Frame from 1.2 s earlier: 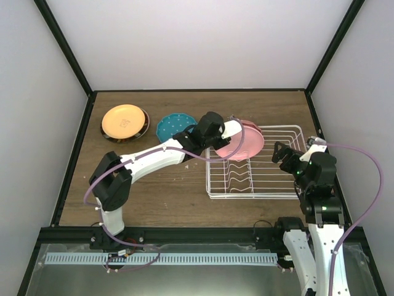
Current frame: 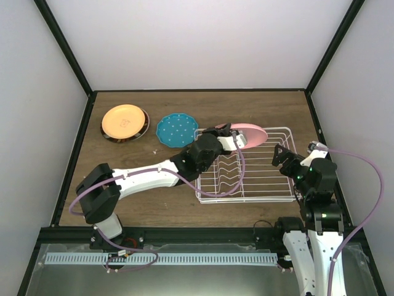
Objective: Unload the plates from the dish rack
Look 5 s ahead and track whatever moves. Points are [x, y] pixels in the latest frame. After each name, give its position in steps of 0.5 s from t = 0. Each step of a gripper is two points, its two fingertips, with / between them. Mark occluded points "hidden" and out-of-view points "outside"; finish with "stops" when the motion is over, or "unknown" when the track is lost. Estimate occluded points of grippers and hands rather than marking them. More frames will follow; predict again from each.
plain pink plate: [242, 136] [179, 54] [129, 90] [122, 114] [124, 119] stops
robot's left gripper: [230, 125]/[230, 126] [166, 55]/[167, 55] [99, 105]/[100, 104] [106, 124]/[106, 123] [106, 134]/[111, 126] [93, 127]/[103, 111] [151, 78]/[166, 76] [202, 106]/[209, 120] [213, 119]/[216, 134] [221, 126]/[222, 130] [230, 125]/[231, 130]

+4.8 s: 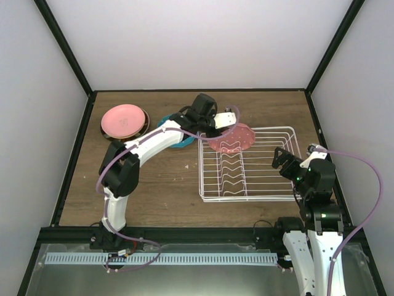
dark pink polka-dot plate: [231, 138] [236, 138] [238, 122] [190, 83] [158, 84] [166, 113] [175, 122] [178, 126] stops
robot's left gripper: [226, 125]/[227, 129] [231, 125]/[232, 129] [232, 116]/[234, 121] [199, 74]/[203, 77] [126, 97]/[129, 95] [148, 115]/[150, 113] [158, 123]/[161, 121] [162, 127]/[164, 124] [159, 130]/[170, 121] [157, 130]/[173, 124] [152, 130]/[170, 127]

